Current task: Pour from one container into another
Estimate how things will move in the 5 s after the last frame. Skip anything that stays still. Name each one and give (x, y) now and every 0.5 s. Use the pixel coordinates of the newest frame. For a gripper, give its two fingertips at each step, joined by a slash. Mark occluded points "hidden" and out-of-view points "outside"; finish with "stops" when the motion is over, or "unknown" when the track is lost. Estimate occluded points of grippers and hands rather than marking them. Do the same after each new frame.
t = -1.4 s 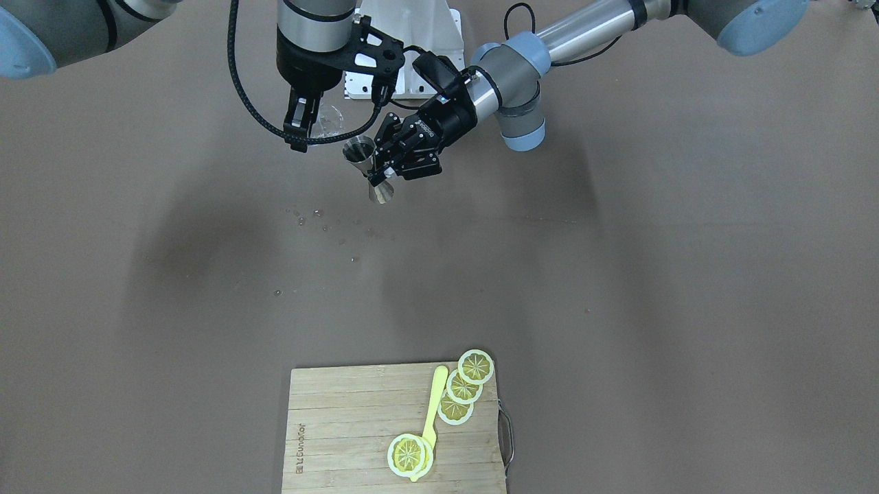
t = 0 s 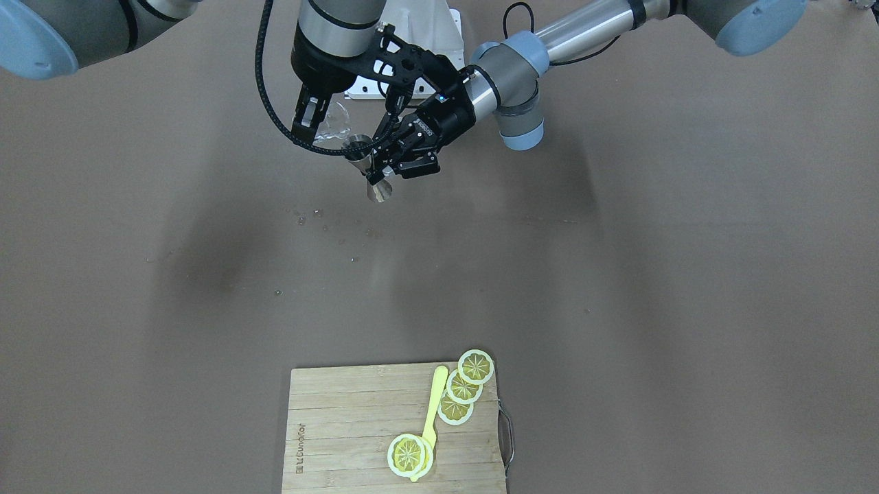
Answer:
small clear glass cup: (332, 122) (335, 122) (337, 122) (340, 125) (336, 118) (330, 106) (323, 94) (284, 118) (243, 145) (212, 194) (186, 252)
steel double jigger: (368, 167) (368, 167) (368, 167) (368, 167) (368, 167) (368, 167) (368, 167) (386, 189) (405, 212) (447, 239) (497, 268)
robot's left gripper: (367, 182)/(360, 174) (367, 182)/(360, 174) (367, 182)/(360, 174) (367, 182)/(361, 175) (367, 182)/(361, 175) (367, 182)/(361, 175) (367, 183)/(361, 175) (374, 191)/(366, 183) (403, 223)/(394, 217) (444, 258)/(433, 252) (499, 288)/(485, 282)
robot's right gripper: (310, 117)/(302, 142) (315, 118)/(306, 144) (314, 118)/(306, 144) (317, 121)/(308, 147) (318, 121)/(309, 147) (320, 110)/(311, 136) (309, 92)/(299, 119) (279, 110)/(267, 137) (247, 145)/(234, 172) (208, 192)/(194, 222) (198, 249)/(183, 280)

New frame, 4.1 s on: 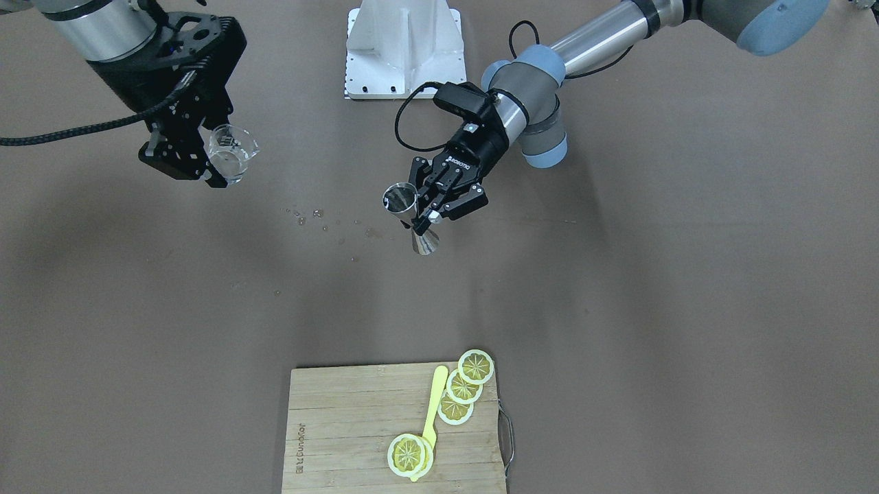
small clear glass cup: (231, 152) (204, 211) (180, 265) (175, 271) (156, 276) (132, 279) (126, 284) (143, 287) (165, 289) (178, 290) (178, 290)
steel double jigger: (411, 218) (461, 247) (510, 275) (533, 284) (553, 289) (571, 293) (582, 287) (584, 274) (584, 270) (576, 268) (560, 270)
robot's left gripper: (415, 234)/(405, 228) (459, 268)/(448, 262) (515, 294)/(501, 289) (538, 305)/(523, 300) (569, 315)/(553, 313) (588, 317)/(571, 317) (582, 297)/(566, 299) (598, 289)/(585, 294) (599, 285)/(587, 290) (575, 276)/(564, 280) (563, 279)/(552, 283)
robot's right gripper: (236, 155)/(223, 183) (202, 210)/(188, 241) (199, 260)/(184, 291) (203, 266)/(185, 297) (172, 278)/(155, 306) (150, 273)/(136, 301) (145, 280)/(133, 306) (164, 282)/(154, 308) (183, 282)/(175, 307) (193, 283)/(185, 307) (195, 283)/(187, 307)

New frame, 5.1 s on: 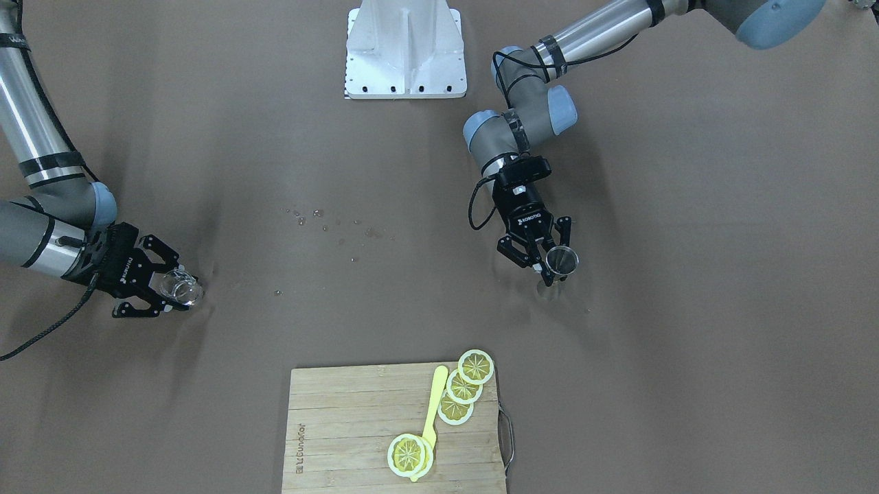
steel double jigger: (556, 270) (554, 272) (552, 274) (548, 274) (544, 273) (540, 272) (537, 273) (536, 274) (539, 274) stops
robot's left gripper: (562, 280)/(551, 285) (560, 284)/(549, 287) (559, 285)/(548, 289) (554, 286)/(543, 289) (550, 284)/(539, 288) (546, 282)/(535, 286) (544, 281)/(533, 284) (546, 279)/(532, 284) (550, 277)/(529, 284) stops
robot's right gripper: (195, 282)/(187, 307) (194, 272)/(179, 315) (194, 269)/(178, 316) (195, 265)/(177, 314) (181, 263)/(163, 314) (169, 285)/(144, 337) (145, 317)/(110, 366) (93, 345)/(43, 385) outside outside outside

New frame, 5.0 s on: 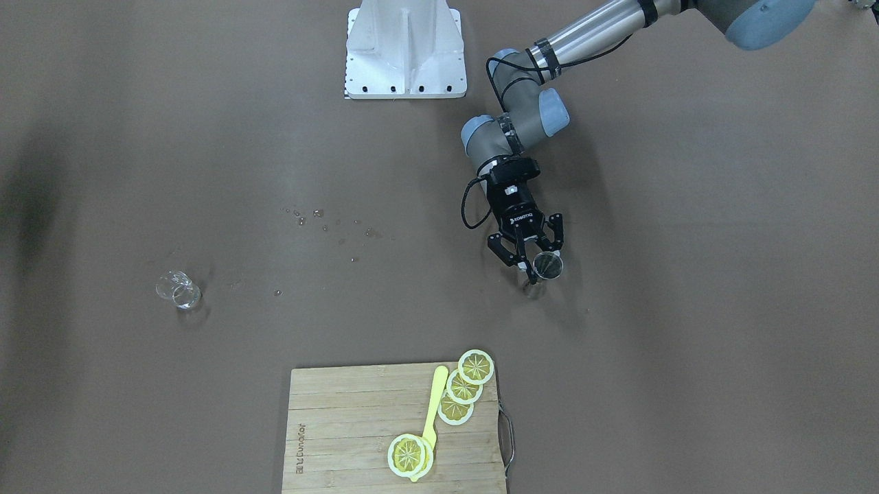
robot's left gripper: (557, 275)/(535, 282) (558, 273)/(535, 281) (567, 262)/(519, 278) (567, 257)/(518, 272) (572, 245)/(522, 259) (591, 234)/(540, 247) (622, 234)/(569, 253) (648, 243)/(589, 263) (696, 283)/(624, 293) (744, 335)/(670, 324) (808, 328)/(742, 316)

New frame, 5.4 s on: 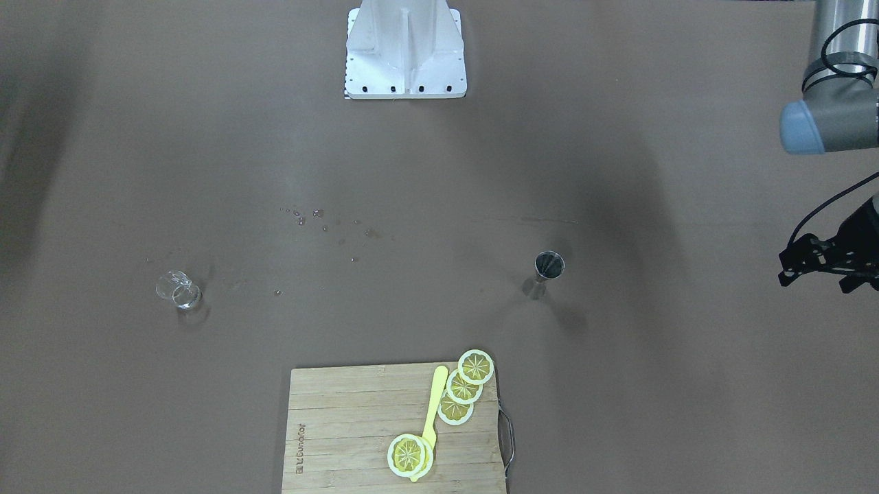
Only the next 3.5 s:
robot's left gripper: (836, 290)/(779, 283) outside/(840, 242) outside outside outside outside stops

